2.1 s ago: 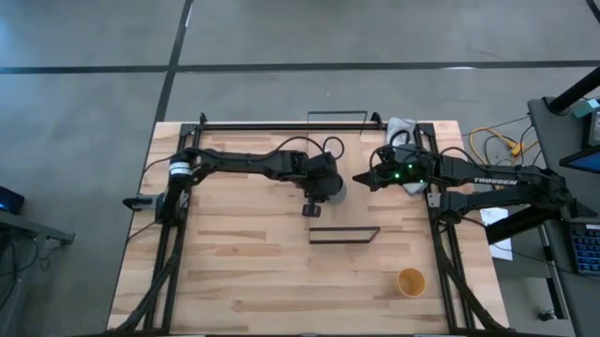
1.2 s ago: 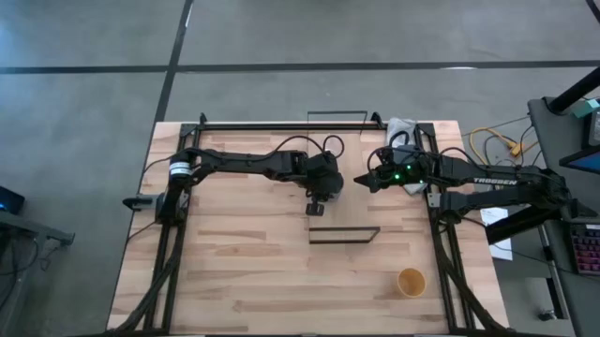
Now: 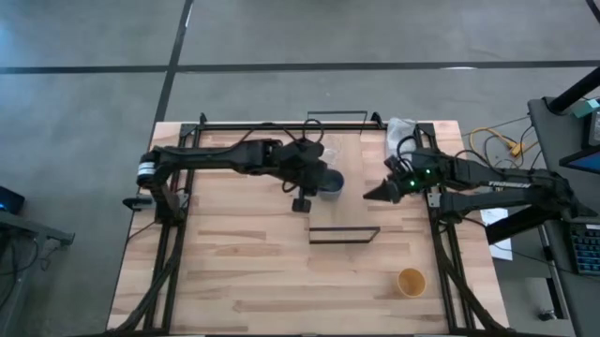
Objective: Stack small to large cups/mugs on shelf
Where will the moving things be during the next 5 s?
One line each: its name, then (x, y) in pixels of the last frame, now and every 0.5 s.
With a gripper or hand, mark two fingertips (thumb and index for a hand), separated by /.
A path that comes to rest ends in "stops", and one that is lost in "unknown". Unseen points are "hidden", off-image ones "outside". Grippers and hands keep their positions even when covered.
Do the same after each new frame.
robot's left gripper: (330, 184)/(329, 189) (318, 181)/(318, 186) (315, 181)/(314, 186) (314, 181)/(313, 186) (313, 187)/(312, 192) (311, 194)/(310, 199) stops
robot's right gripper: (363, 197)/(364, 196) (383, 230)/(384, 229) (406, 233)/(406, 230) (409, 261)/(409, 258) (413, 262)/(414, 259) (419, 265)/(420, 263) (420, 268)/(422, 266) stops

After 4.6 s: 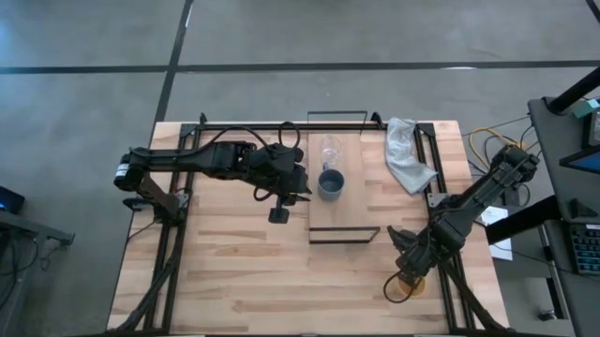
yellow cup: (410, 283) (409, 282) (408, 281) (410, 277) (419, 268) hidden (400, 222) (383, 205) (363, 201) (350, 206) (345, 211)
robot's left gripper: (311, 194)/(310, 199) (311, 194)/(310, 199) (311, 194)/(310, 199) (311, 194)/(310, 199) (311, 194)/(310, 199) (311, 192)/(310, 197) (310, 192)/(309, 197) (310, 185)/(309, 191) (304, 178)/(304, 183) stops
robot's right gripper: (417, 271)/(418, 269) (416, 271)/(417, 269) (415, 272)/(417, 269) (416, 270)/(416, 270) (433, 255)/(433, 255) (424, 238)/(424, 238) (407, 212)/(407, 212) (384, 196)/(384, 196) (368, 195)/(368, 195) (355, 197)/(355, 197) (352, 203)/(352, 203)

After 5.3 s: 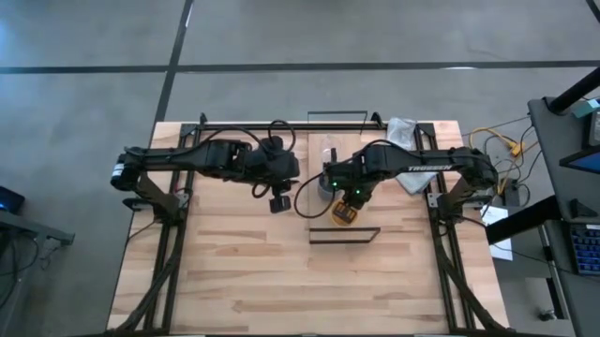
robot's left gripper: (298, 175)/(299, 180) (280, 160)/(282, 165) (260, 150)/(262, 155) (254, 144)/(256, 149) stops
robot's right gripper: (351, 205)/(351, 205) (351, 206)/(351, 206) (349, 207)/(349, 207) (347, 207)/(347, 207) (345, 209)/(345, 209) (344, 211)/(344, 211) (345, 213)/(345, 213) (346, 213)/(346, 213) (345, 213)/(346, 212) (345, 210)/(347, 208) (340, 199)/(342, 197)

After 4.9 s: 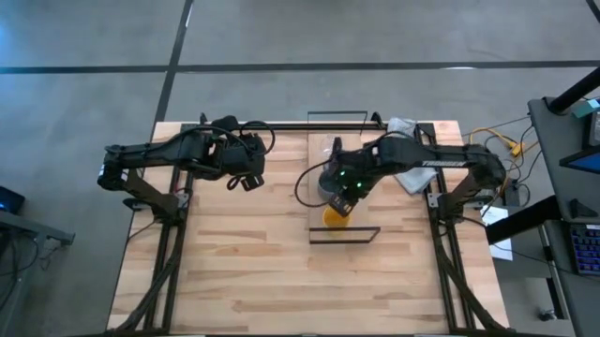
robot's left gripper: (254, 144)/(256, 149) (251, 143)/(253, 148) (220, 139)/(222, 144) (200, 153)/(200, 158) (204, 172)/(203, 177) (216, 186)/(214, 191) (210, 186)/(208, 191) (216, 186)/(214, 190) (228, 191)/(227, 195) (236, 198)/(235, 202) (237, 200)/(236, 203)
robot's right gripper: (341, 203)/(343, 201) (344, 181)/(345, 179) (368, 176)/(368, 173) (371, 183)/(371, 180) (376, 202)/(373, 199) (375, 219)/(372, 216) (394, 217)/(391, 215) (400, 218)/(397, 216) (403, 216)/(401, 213) (399, 218)/(396, 216) (396, 219)/(394, 216)

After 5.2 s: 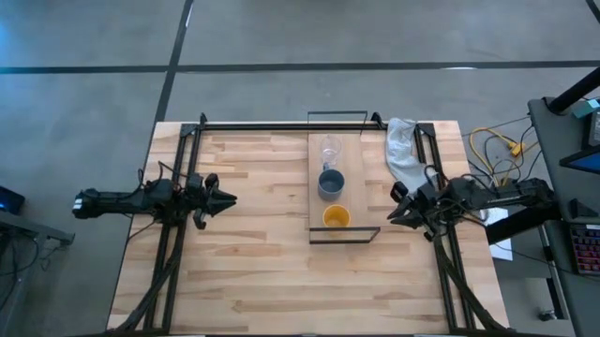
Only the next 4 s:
human hand: outside outside (310, 297)/(312, 286) (330, 268)/(335, 266) outside outside outside outside outside

